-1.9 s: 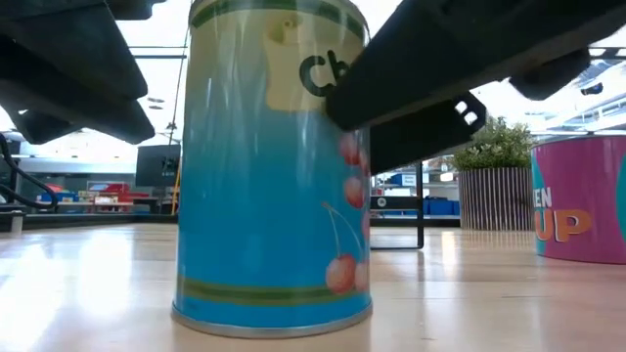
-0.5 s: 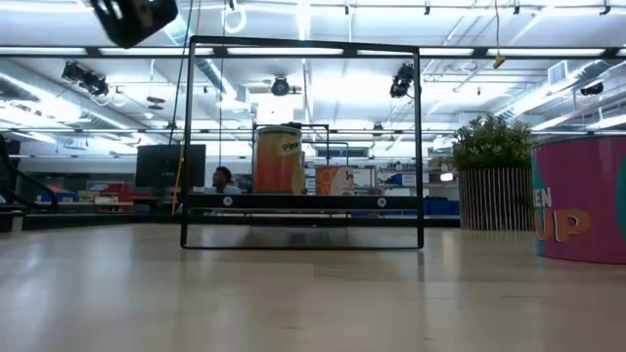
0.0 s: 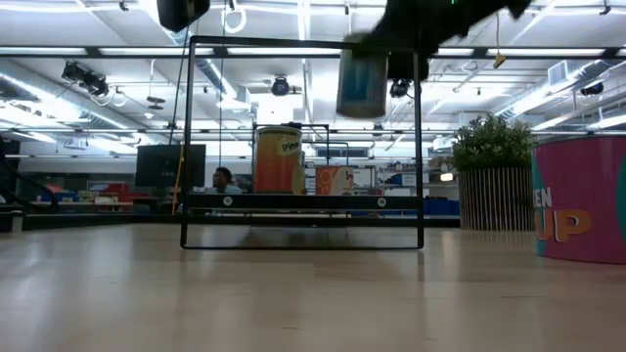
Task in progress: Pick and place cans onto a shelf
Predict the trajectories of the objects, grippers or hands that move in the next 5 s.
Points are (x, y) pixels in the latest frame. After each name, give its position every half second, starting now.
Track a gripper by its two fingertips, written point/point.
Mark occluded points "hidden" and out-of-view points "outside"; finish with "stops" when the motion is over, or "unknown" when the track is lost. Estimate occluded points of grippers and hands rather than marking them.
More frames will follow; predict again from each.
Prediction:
blue cherry can: (363, 76) (352, 156) (335, 164) stops
pink chicken soup can: (590, 199) (590, 199) (590, 199) (590, 199) (590, 199) (590, 199) (590, 199) (591, 199) (587, 196) (540, 172) (439, 127)
robot's right gripper: (353, 55)/(362, 79) (341, 140)/(347, 153) (326, 145)/(331, 155) (335, 144)/(340, 147) (356, 119)/(358, 128) (480, 116)/(493, 141) (518, 128)/(558, 156) (574, 162)/(608, 180) (557, 174)/(575, 185) (526, 151)/(530, 160) (428, 73)/(425, 98)

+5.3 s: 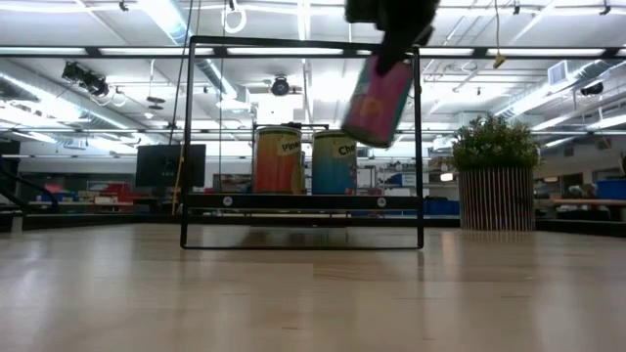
pink chicken soup can: (378, 101) (359, 142) (361, 160) stops
white and teal carrot can: hidden hidden hidden hidden hidden hidden hidden hidden (618, 221) (544, 190) (471, 159)
robot's right gripper: (380, 71)/(374, 98) (357, 113)/(351, 133) (356, 122)/(352, 141) (347, 111)/(348, 120) (390, 21)/(394, 50) outside/(585, 55) outside outside outside (551, 183)/(520, 190) (474, 149)/(458, 158)

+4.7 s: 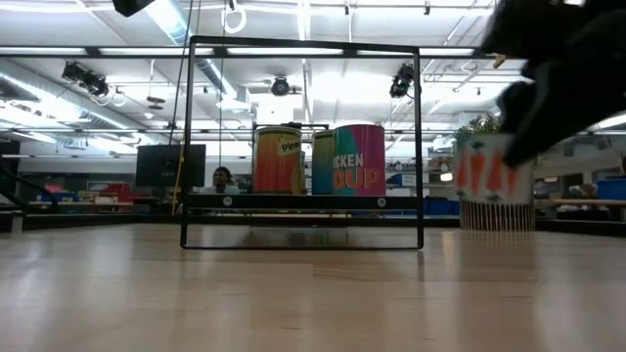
white and teal carrot can: (494, 169) (455, 153) (395, 149) (395, 155) (474, 206) (518, 214) (524, 212) (519, 203) (514, 194) (503, 149) (490, 96)
robot's left gripper: outside (201, 2)/outside (209, 5)/outside (211, 1)/outside (210, 1)/outside outside outside outside outside outside (270, 2)/outside
robot's right gripper: (505, 166)/(486, 169) (461, 147)/(444, 160) (406, 142)/(391, 159) (403, 137)/(384, 159) (401, 143)/(383, 161) (460, 136)/(444, 161) (547, 149)/(512, 162) (568, 190)/(513, 204) (553, 222)/(518, 228) (513, 87)/(494, 116) (494, 18)/(508, 66)

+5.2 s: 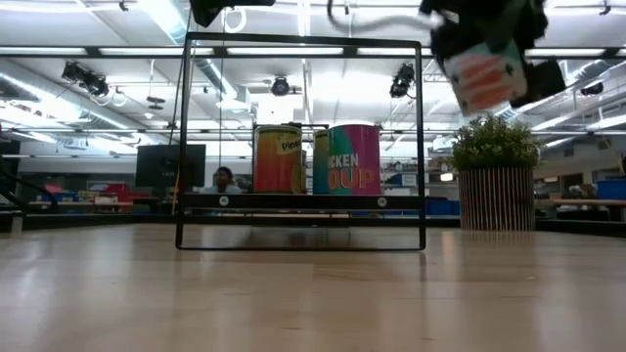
pink chicken soup can: (354, 164) (354, 164) (342, 164) stops
white and teal carrot can: (485, 74) (478, 110) (608, 159) hidden hidden hidden hidden hidden hidden hidden (624, 217)
robot's right gripper: (494, 46)/(522, 96) (466, 74)/(520, 115) outside outside outside outside outside outside outside outside outside

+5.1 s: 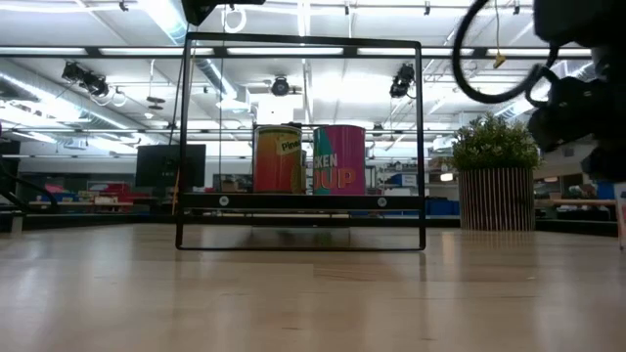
white and teal carrot can: (624, 217) (620, 217) (542, 168) (464, 117) (398, 113) (354, 126) (347, 151) (343, 160) stops
robot's left gripper: outside (264, 1)/outside outside outside outside outside outside outside outside outside outside
robot's right gripper: outside outside/(601, 240) (555, 184)/(543, 197) (424, 122)/(456, 150) (361, 121)/(404, 156) (313, 121)/(361, 154) (314, 123)/(367, 158) (321, 114)/(371, 149) (342, 40)/(381, 84) outside (336, 43)/(355, 84)

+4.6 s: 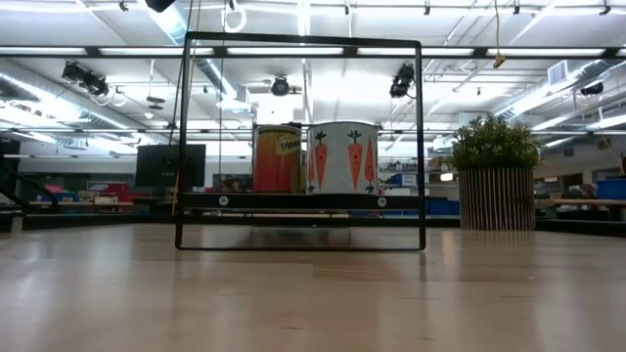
white and teal carrot can: (342, 161) (342, 161) (343, 162) (346, 164) (347, 165) (349, 168) stops
black metal shelf rack: (301, 155) (301, 155) (302, 156) (307, 157) (308, 158) (312, 159) (317, 161) stops
robot's right gripper: outside (329, 90)/(350, 113) (306, 186)/(338, 169) (290, 162)/(324, 153) (316, 145)/(349, 129) (317, 176)/(345, 154) (331, 103)/(363, 92) (350, 118)/(354, 118) (334, 177)/(334, 177) (350, 186)/(350, 186) (354, 136)/(354, 136)

